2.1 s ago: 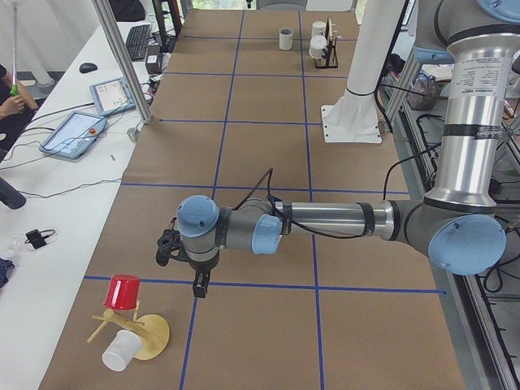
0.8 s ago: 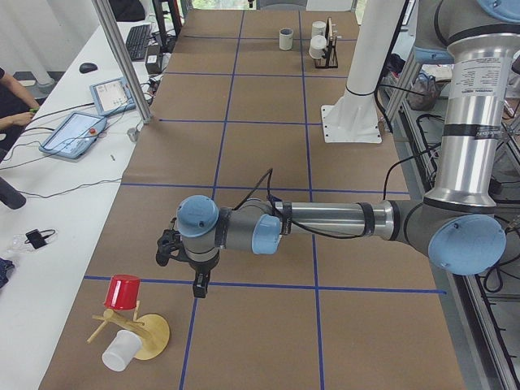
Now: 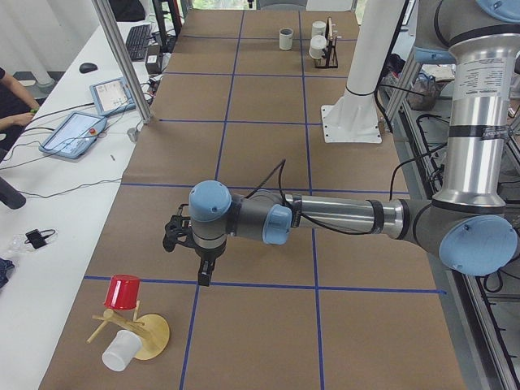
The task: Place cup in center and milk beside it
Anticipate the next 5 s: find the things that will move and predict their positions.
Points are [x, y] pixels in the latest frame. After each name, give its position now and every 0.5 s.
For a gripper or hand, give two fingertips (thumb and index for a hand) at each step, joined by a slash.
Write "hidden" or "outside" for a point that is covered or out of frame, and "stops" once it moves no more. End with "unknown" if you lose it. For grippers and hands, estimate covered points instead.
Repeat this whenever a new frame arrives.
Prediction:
white mug: [286, 39] [286, 39] [286, 39] [286, 39] [286, 39] [286, 39] [282, 39] [273, 38] [264, 37] [245, 46] [229, 69]
robot's right gripper: [253, 6]/outside [252, 7]/[253, 1] [252, 10]/[253, 4] [264, 15]/[262, 10] [281, 25]/[277, 20] [287, 29]/[282, 25] [287, 32]/[283, 28] [284, 33]/[283, 33] [268, 30]/[268, 30] [239, 31]/[239, 31] [228, 65]/[228, 64]

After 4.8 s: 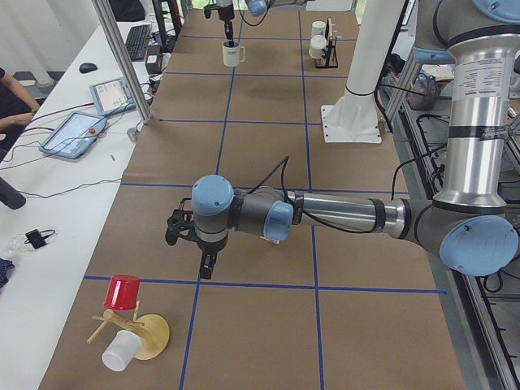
white mug: [232, 54] [225, 84] [221, 105] [222, 106] stops
robot's left gripper: [208, 273]/[215, 244] [209, 273]/[216, 244] [208, 273]/[216, 244] [208, 272]/[215, 243] [208, 244]/[217, 217] [241, 205]/[251, 183] [266, 204]/[276, 185] [270, 210]/[280, 191] [269, 216]/[280, 197] stops
robot's right gripper: [233, 45]/[233, 44] [221, 83]/[222, 82] [224, 97]/[225, 97] [227, 101]/[228, 98] [219, 91]/[224, 83] [220, 72]/[225, 64] [222, 68]/[227, 60] stops

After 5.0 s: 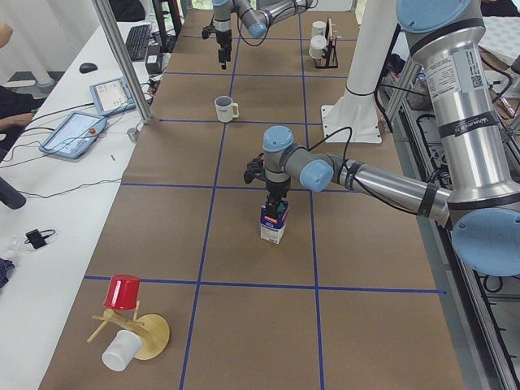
blue and white milk carton: [274, 222] [274, 222] [269, 214] [264, 206] [256, 189] [242, 157] [228, 125] [222, 112] stops
human hand on the left: [30, 114]/[35, 116] [30, 114]/[35, 116] [30, 113]/[35, 116] [30, 112]/[35, 116] [29, 114]/[33, 118] [26, 120]/[29, 124] [22, 126]/[24, 131] stops
robot's left gripper: [273, 218]/[283, 199] [274, 220]/[283, 201] [274, 220]/[280, 207] [271, 212]/[276, 201] [251, 180]/[255, 170] [229, 134]/[232, 125] [222, 109]/[222, 101] [221, 105]/[222, 98] [223, 108]/[223, 101] [220, 108]/[220, 96] [213, 103]/[213, 88]

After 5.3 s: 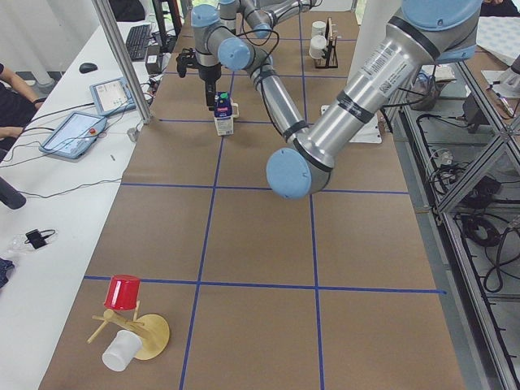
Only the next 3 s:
robot's left gripper: [214, 114]/[215, 97] [213, 170]/[218, 150] [211, 223]/[218, 200] [218, 265]/[223, 238] [223, 281]/[227, 253] stops
robot's right gripper: [228, 67]/[230, 61] [225, 48]/[227, 42] [230, 21]/[230, 13] [239, 13]/[239, 6] [244, 11]/[245, 5] stops

